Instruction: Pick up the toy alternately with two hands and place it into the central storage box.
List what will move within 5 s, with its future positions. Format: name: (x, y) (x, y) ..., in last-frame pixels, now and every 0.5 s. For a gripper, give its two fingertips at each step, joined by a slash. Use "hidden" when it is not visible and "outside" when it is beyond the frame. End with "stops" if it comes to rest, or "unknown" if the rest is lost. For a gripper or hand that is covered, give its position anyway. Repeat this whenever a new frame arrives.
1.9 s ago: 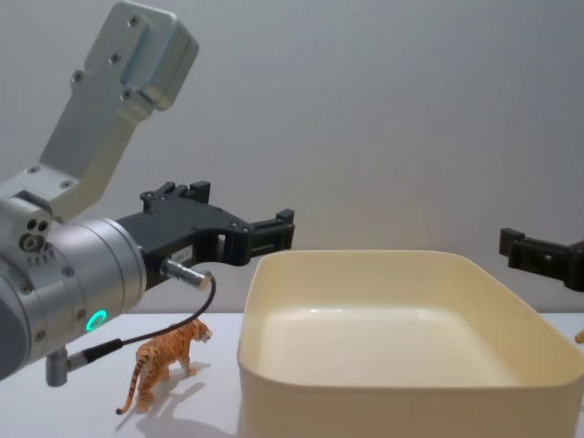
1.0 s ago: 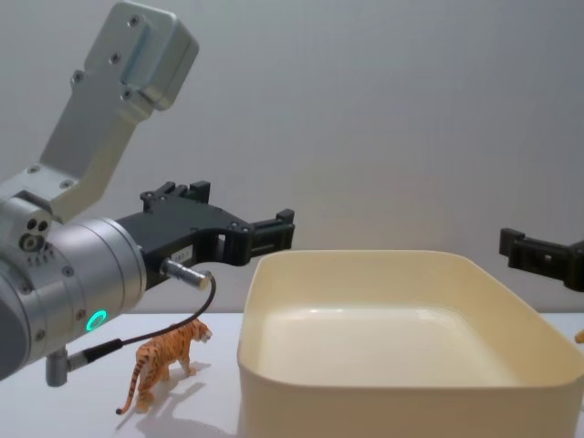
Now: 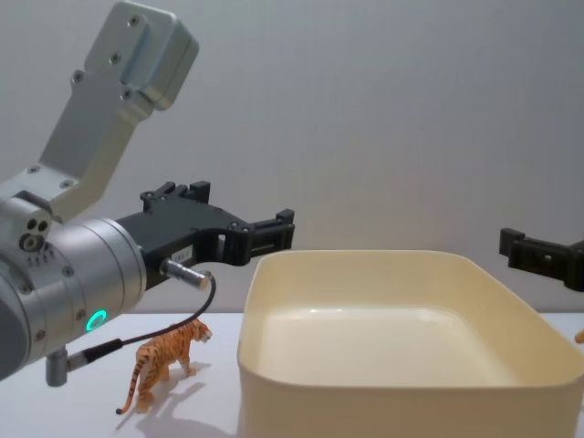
right gripper: (506, 242)/(582, 230) (510, 242)/(582, 230) (522, 242)/(582, 230) outside outside outside outside outside outside outside outside

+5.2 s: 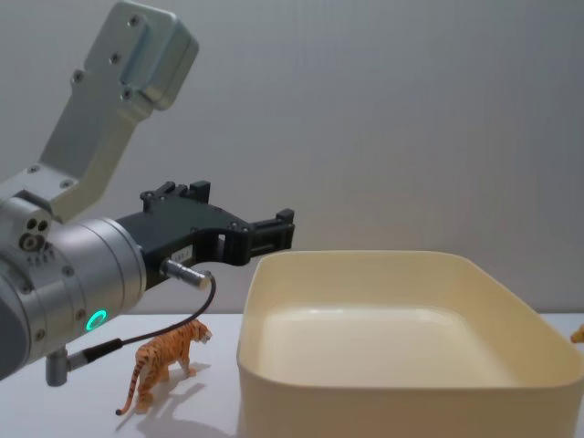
black toy animal: hidden (582, 235) (466, 278) (380, 373) (369, 374) stops
tan toy sheep: (580, 338) (580, 338) (580, 338) (580, 338) (580, 338) (580, 338) (580, 338) (580, 338) (580, 337) (579, 333) (579, 316)
right gripper: outside outside (458, 269)/(483, 257) (403, 265)/(460, 244) (493, 253)/(547, 233) (573, 245)/(582, 226) outside outside outside outside outside

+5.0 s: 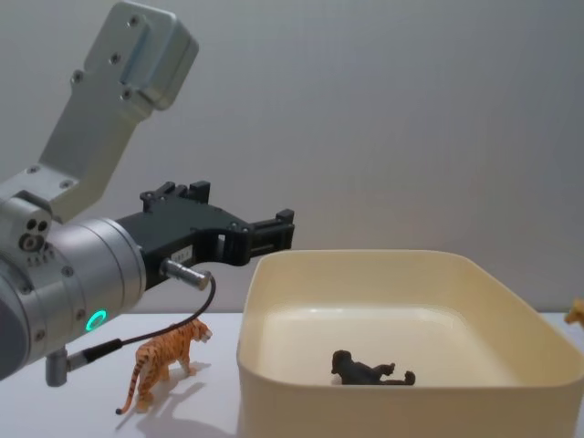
tan toy sheep: (579, 316) (579, 246) (506, 235) (445, 360) (445, 364) (445, 369) stops
left gripper: (202, 191)/(287, 222) (202, 191)/(287, 222) (202, 191)/(287, 222) (202, 191)/(287, 222) (202, 191)/(287, 222) (202, 191)/(287, 222) (198, 205)/(282, 234) (173, 243)/(255, 266) (151, 276)/(231, 292) (135, 303)/(214, 315) (128, 325)/(205, 334)
right gripper: outside outside (495, 245)/(518, 236) (421, 239)/(464, 228) (459, 228)/(514, 217) (497, 217)/(564, 205) (532, 208)/(582, 197) (546, 205)/(582, 194) (551, 204)/(582, 193) stops

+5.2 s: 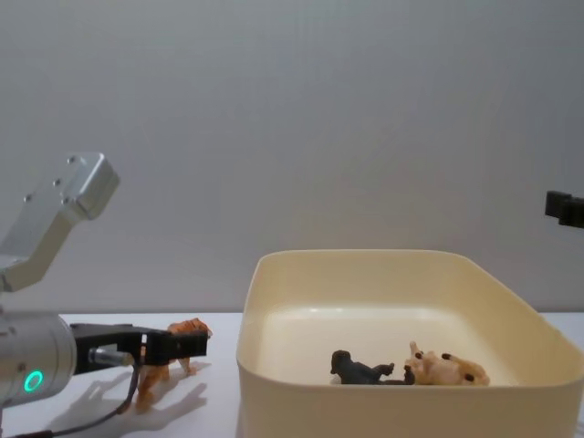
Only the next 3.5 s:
orange striped toy tiger: (166, 356) (168, 354) (172, 349) (171, 296) (195, 239) (246, 205) (287, 268) (324, 332)
left gripper: (125, 333)/(202, 342) (144, 345)/(203, 352) (167, 347)/(193, 352) (169, 297)/(188, 302) (194, 242)/(212, 247) (246, 208)/(263, 214) (280, 188)/(310, 203) (284, 178)/(336, 212)

